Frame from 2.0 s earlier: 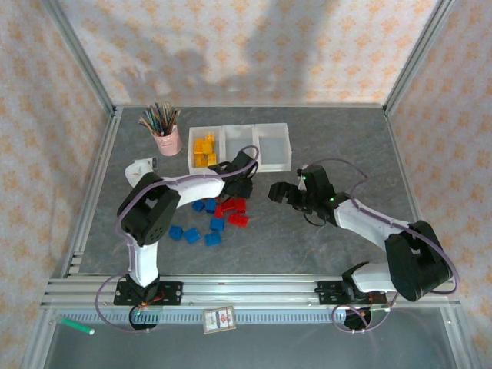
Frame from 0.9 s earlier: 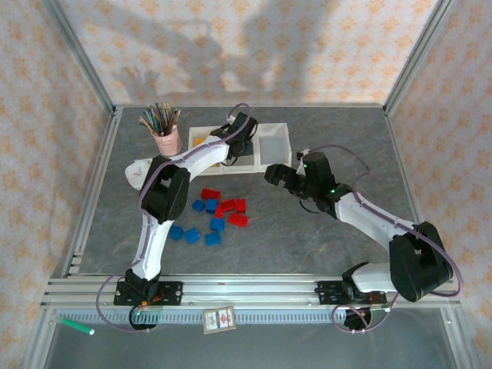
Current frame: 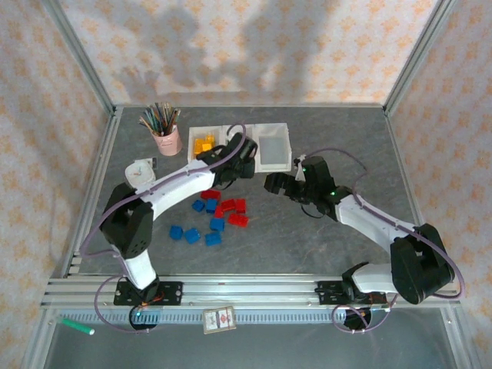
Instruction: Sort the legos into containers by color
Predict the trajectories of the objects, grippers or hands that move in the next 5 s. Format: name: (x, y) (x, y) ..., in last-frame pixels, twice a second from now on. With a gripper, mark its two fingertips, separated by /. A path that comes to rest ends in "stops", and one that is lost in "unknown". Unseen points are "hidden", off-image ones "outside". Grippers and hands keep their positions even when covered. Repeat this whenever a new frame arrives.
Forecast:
red lego brick: (240, 205) hidden hidden hidden hidden hidden hidden hidden hidden (237, 141) (237, 141)
robot's left gripper: (235, 164)/(248, 165) (233, 202)/(248, 204) (233, 205)/(248, 206) (240, 204)/(252, 205) (244, 205)/(254, 205) (243, 193)/(252, 193) (229, 145)/(237, 144) (231, 140)/(241, 139) (228, 147)/(239, 147) (206, 184)/(221, 183) (198, 192)/(220, 190)
robot's right gripper: (267, 183)/(287, 190) (267, 203)/(290, 207) (270, 201)/(293, 205) (272, 200)/(295, 204) (275, 200)/(297, 204) (274, 196)/(297, 201) (269, 179)/(291, 186) (269, 178)/(291, 185) (270, 179)/(292, 185) (259, 192)/(282, 195) (258, 194)/(282, 196)

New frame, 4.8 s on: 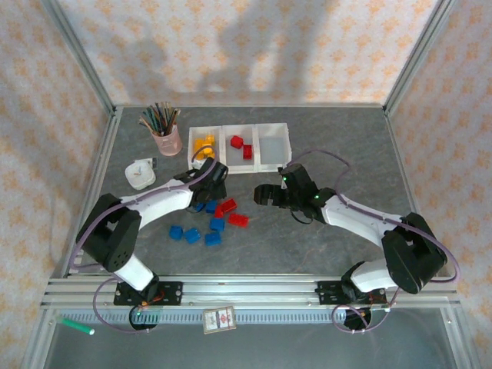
robot's left gripper: (199, 191)/(218, 188) (197, 189)/(219, 189) (202, 191)/(222, 192) (204, 189)/(220, 189) (214, 157)/(231, 154) (230, 142)/(246, 140) (228, 141)/(248, 139) (224, 145)/(246, 145) (203, 180)/(226, 180) (186, 196)/(213, 190) (184, 199)/(211, 191)
robot's right gripper: (258, 194)/(281, 196) (258, 194)/(282, 196) (258, 194)/(282, 197) (259, 193)/(283, 196) (271, 178)/(295, 185) (275, 175)/(297, 182) (274, 173)/(297, 180) (266, 180)/(290, 183) (247, 211)/(271, 204) (237, 225)/(255, 213) (237, 223)/(249, 214)

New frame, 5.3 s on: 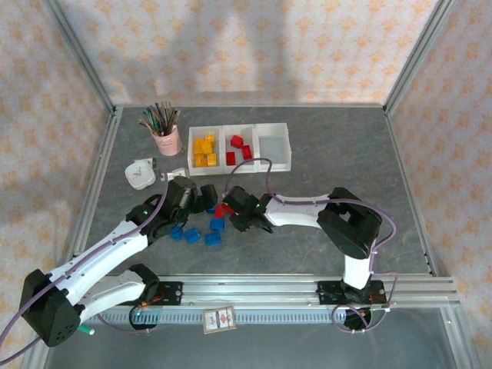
red lego brick: (234, 214) (241, 185) hidden (238, 158) hidden (238, 158) (238, 158) (238, 158) (238, 158) hidden hidden
robot's left gripper: (184, 199)/(210, 191) (183, 195)/(208, 186) (182, 176)/(207, 165) (183, 169)/(208, 158) (183, 169)/(208, 158) (179, 184)/(202, 172) (176, 190)/(199, 178) (173, 191)/(197, 179) (173, 191)/(196, 178) (174, 191)/(197, 179) (177, 177)/(201, 165)
robot's right gripper: (238, 220)/(245, 215) (240, 201)/(246, 198) (238, 154)/(245, 153) (235, 146)/(246, 145) (237, 158)/(253, 155) (239, 200)/(258, 192) (232, 216)/(251, 205) (227, 209)/(244, 200) (226, 204)/(238, 197) (231, 194)/(241, 189) (230, 153)/(241, 150)

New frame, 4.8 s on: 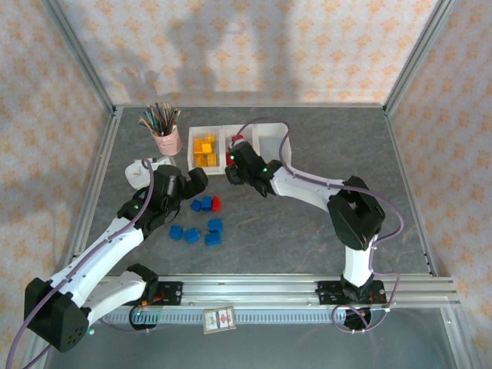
robot's left gripper: (176, 186)/(200, 174) (178, 171)/(202, 159) (176, 168)/(200, 156) (171, 177)/(195, 165) (165, 195)/(188, 183) (162, 199)/(185, 186) (162, 199)/(185, 186) (162, 199)/(185, 186) (165, 197)/(189, 184) (174, 182)/(197, 170) (176, 175)/(199, 163)
robot's right gripper: (232, 171)/(243, 167) (234, 145)/(246, 143) (232, 145)/(248, 142) (224, 169)/(242, 165) (214, 196)/(233, 193) (212, 200)/(227, 199) (214, 205)/(225, 204) (218, 204)/(224, 204) (228, 183)/(233, 183) (237, 144)/(242, 144) (233, 142)/(245, 141)

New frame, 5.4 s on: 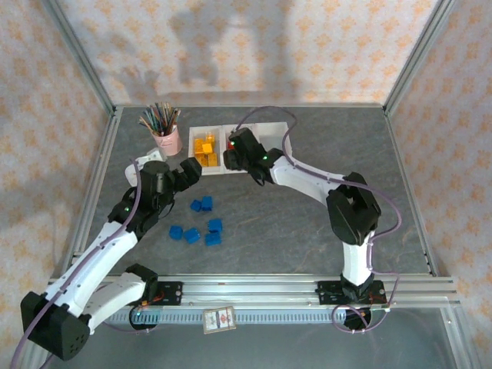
blue lego brick: (207, 203) (207, 203) hidden hidden hidden hidden hidden hidden (268, 150) (272, 148) (275, 147)
robot's left gripper: (171, 175)/(194, 162) (163, 193)/(185, 179) (158, 199)/(180, 184) (156, 199)/(179, 184) (156, 199)/(179, 184) (157, 199)/(179, 184) (167, 196)/(190, 183) (193, 187)/(214, 178) (202, 179)/(223, 170) (194, 176)/(216, 166) (170, 192)/(193, 181)
robot's right gripper: (229, 157)/(243, 155) (216, 196)/(233, 188) (204, 208)/(221, 198) (201, 205)/(217, 196) (211, 202)/(225, 196) (213, 197)/(220, 195) (239, 178)/(246, 177) (267, 147)/(274, 148) (264, 139)/(275, 141) (257, 149)/(270, 150) (214, 191)/(230, 185)

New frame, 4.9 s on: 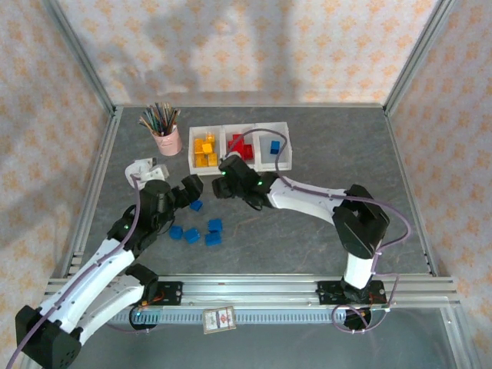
blue lego brick: (196, 205) hidden hidden hidden hidden hidden hidden hidden hidden (266, 141) (266, 141)
robot's left gripper: (174, 189)/(196, 178) (154, 201)/(176, 187) (150, 205)/(172, 189) (150, 205)/(172, 189) (154, 204)/(176, 189) (179, 196)/(201, 184) (199, 186)/(221, 176) (200, 183)/(223, 174) (190, 185)/(213, 176) (173, 199)/(195, 187) (160, 206)/(181, 191)
robot's right gripper: (219, 185)/(235, 180) (196, 210)/(212, 200) (191, 208)/(203, 199) (195, 205)/(202, 199) (212, 202)/(218, 199) (258, 158)/(265, 157) (269, 134)/(275, 135) (266, 133)/(277, 134) (255, 152)/(269, 152) (224, 188)/(240, 184) (208, 218)/(229, 210)

